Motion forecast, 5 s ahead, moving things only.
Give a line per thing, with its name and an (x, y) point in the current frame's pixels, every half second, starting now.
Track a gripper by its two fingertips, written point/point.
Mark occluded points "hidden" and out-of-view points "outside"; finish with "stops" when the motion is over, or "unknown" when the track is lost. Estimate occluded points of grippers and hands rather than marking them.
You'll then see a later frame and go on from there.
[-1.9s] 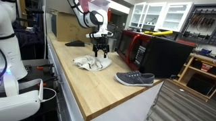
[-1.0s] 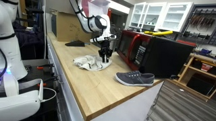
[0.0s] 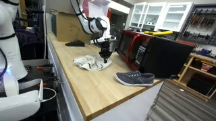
white printed towel: (93, 63) (93, 63) (93, 63) (93, 63) (93, 63) (93, 63) (93, 63) (95, 63) (98, 65) stops
gripper: (106, 63)/(106, 63) (108, 64)/(108, 64) (109, 65)/(109, 65) (112, 67)/(112, 67) (113, 62)/(113, 62) (102, 60)/(102, 60) (105, 64)/(105, 64) (109, 66)/(109, 66) (115, 68)/(115, 68) (116, 65)/(114, 64) (110, 57)/(107, 54)

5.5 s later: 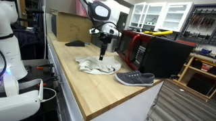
gripper: (101, 60)/(101, 56) (101, 63)/(102, 58) (100, 67)/(102, 62) (101, 71)/(103, 66) (102, 72)/(103, 69) (103, 69)/(103, 69) (102, 69)/(102, 68) (101, 68)/(101, 66) (100, 65)/(100, 64) (99, 62)/(99, 62) (98, 60)/(98, 60)

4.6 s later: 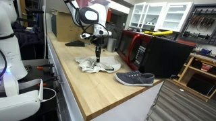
white printed towel: (99, 64) (98, 64) (96, 62) (94, 60) (92, 59) (88, 57) stops
gripper: (99, 62)/(99, 62) (98, 58)/(98, 58) (95, 50)/(95, 50) (89, 46)/(89, 46) (82, 45)/(82, 45) (77, 42)/(77, 41) (75, 38)/(73, 36) (89, 38)/(83, 34) (100, 50)/(95, 47) (102, 56)/(97, 53) (102, 56)/(98, 54)

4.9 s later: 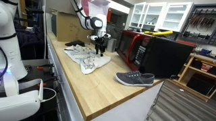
gripper: (102, 56)/(97, 54) (104, 57)/(100, 55) (100, 58)/(96, 56) (98, 57)/(93, 55) (99, 58)/(94, 55) (100, 59)/(94, 57) (102, 58)/(96, 57) (104, 58)/(98, 58) (102, 59)/(100, 59) (101, 57)/(101, 57) (105, 54)/(105, 54)

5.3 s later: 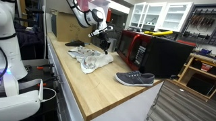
white printed towel: (90, 59) (91, 59) (91, 59) (91, 59) (92, 59) (94, 60) (96, 62) stops
gripper: (107, 54)/(106, 54) (108, 55)/(105, 55) (107, 55)/(106, 55) (108, 54)/(108, 54) (116, 51)/(115, 51) (122, 47)/(122, 47) (124, 43)/(121, 46) (112, 46)/(108, 47) (96, 51)/(92, 49) (83, 52)/(80, 50) (79, 52)/(79, 52)

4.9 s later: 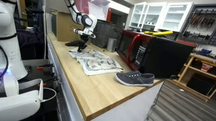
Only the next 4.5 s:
white printed towel: (96, 62) (94, 61) (93, 61) (91, 60) (89, 59) (88, 58) stops
gripper: (80, 52)/(78, 51) (79, 52)/(79, 52) (77, 52)/(77, 52) (71, 50)/(71, 50) (69, 50)/(67, 49) (81, 46)/(75, 44) (96, 46)/(89, 45) (106, 51)/(100, 49) (110, 57)/(108, 55) (111, 59)/(111, 59)

